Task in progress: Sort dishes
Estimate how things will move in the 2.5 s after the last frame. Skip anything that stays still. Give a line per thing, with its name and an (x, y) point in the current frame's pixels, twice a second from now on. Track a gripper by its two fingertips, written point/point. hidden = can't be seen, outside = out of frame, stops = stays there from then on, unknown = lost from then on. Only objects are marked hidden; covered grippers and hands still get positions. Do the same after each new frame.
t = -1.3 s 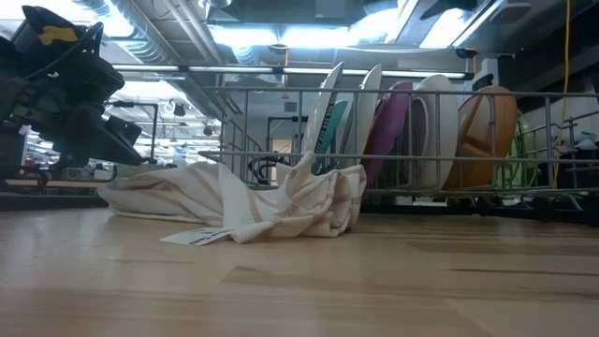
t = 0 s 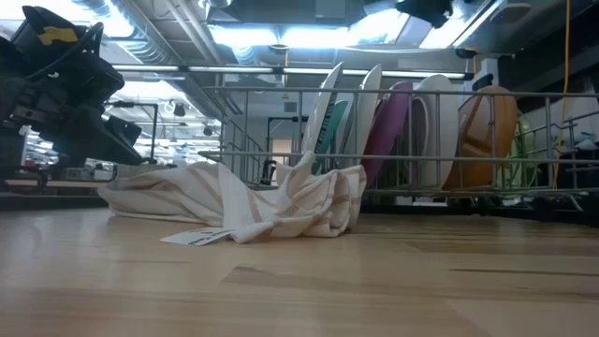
robot's right gripper: outside/(391, 10) (491, 0)/(456, 42) (531, 1)/(474, 42) (521, 29)/(471, 57) (518, 39)/(469, 67) (519, 39)/(469, 67)

